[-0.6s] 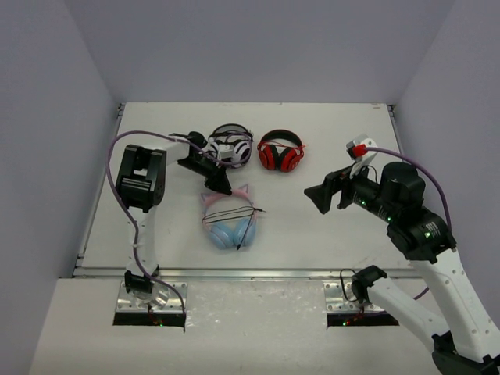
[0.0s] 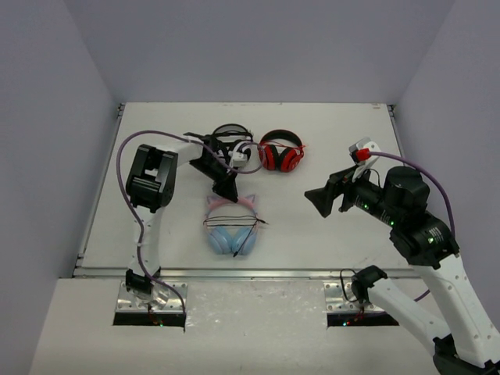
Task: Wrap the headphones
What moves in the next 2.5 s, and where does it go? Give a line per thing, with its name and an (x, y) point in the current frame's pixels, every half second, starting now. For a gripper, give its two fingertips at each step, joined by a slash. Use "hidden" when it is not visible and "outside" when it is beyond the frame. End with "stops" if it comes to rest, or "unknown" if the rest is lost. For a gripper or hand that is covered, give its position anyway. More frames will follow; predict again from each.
robot's left gripper: (238, 200)/(238, 201) (240, 199)/(240, 201) (242, 184)/(243, 198) (241, 160)/(250, 176) (134, 172)/(164, 163) (119, 184)/(148, 171)
robot's right gripper: (306, 192)/(329, 176) (305, 194)/(326, 178) (304, 194)/(325, 179) (309, 191)/(334, 176) (336, 197)/(367, 194) (344, 205)/(376, 203)

